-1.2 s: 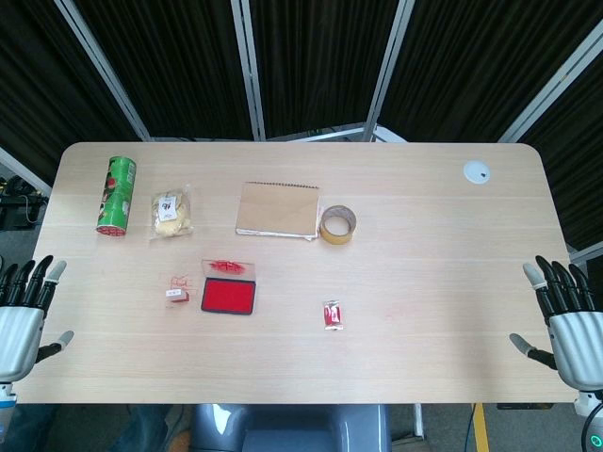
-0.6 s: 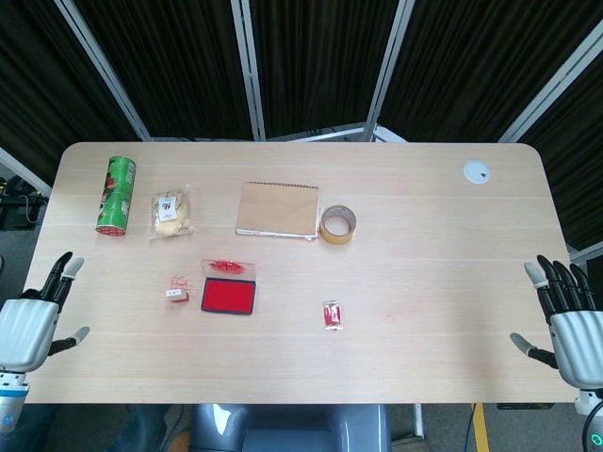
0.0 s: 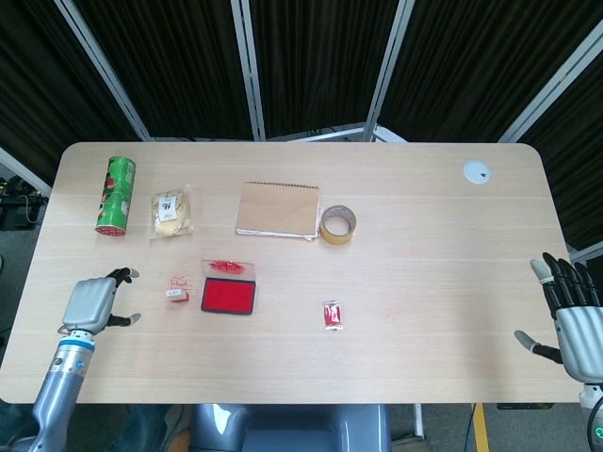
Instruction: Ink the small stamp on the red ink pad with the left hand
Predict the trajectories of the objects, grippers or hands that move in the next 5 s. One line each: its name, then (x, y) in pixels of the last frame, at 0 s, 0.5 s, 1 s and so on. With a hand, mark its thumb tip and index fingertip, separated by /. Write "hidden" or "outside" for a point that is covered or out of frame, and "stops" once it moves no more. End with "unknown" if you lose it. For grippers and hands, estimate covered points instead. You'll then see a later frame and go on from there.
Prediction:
small stamp with white label: (177, 296) (177, 296) (177, 296) (177, 295) (178, 294) (178, 294) (179, 295) (194, 292) (212, 291) (220, 294) (222, 295)
left robot hand: (139, 315)/(138, 275) (167, 303)/(166, 274) (170, 297)/(171, 280) (171, 294)/(173, 281) (176, 296)/(178, 284) (178, 297)/(179, 285) (179, 297)/(179, 285) (194, 295)/(195, 284) (213, 294)/(215, 284) (222, 297)/(224, 287) (224, 299)/(225, 288)
right robot hand: (516, 332)/(532, 262) (518, 331)/(534, 260) (519, 331)/(536, 259) (519, 331)/(536, 259) (520, 331)/(536, 259) (520, 331)/(537, 259) (520, 331)/(537, 259) (521, 330)/(538, 258) (523, 328)/(540, 257) stops

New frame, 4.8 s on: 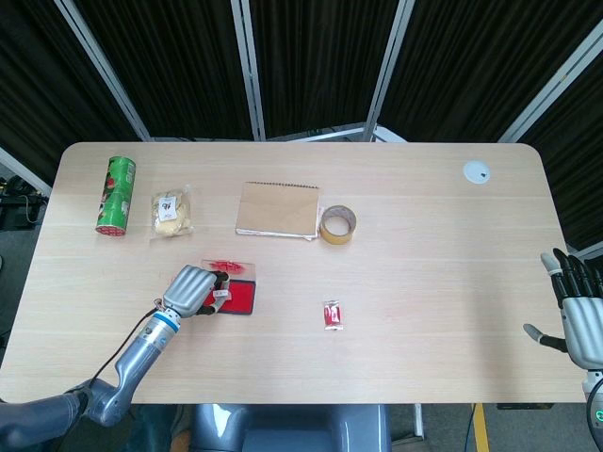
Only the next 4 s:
small stamp with white label: (221, 295) (222, 295) (221, 297) (214, 285) (173, 291) stops
left robot hand: (223, 299)/(225, 288) (224, 299)/(226, 289) (223, 300)/(225, 290) (214, 288)/(216, 278) (173, 294)/(174, 282) (173, 296)/(174, 285) (172, 298)/(174, 286) (173, 311)/(177, 283) (154, 294)/(154, 240)

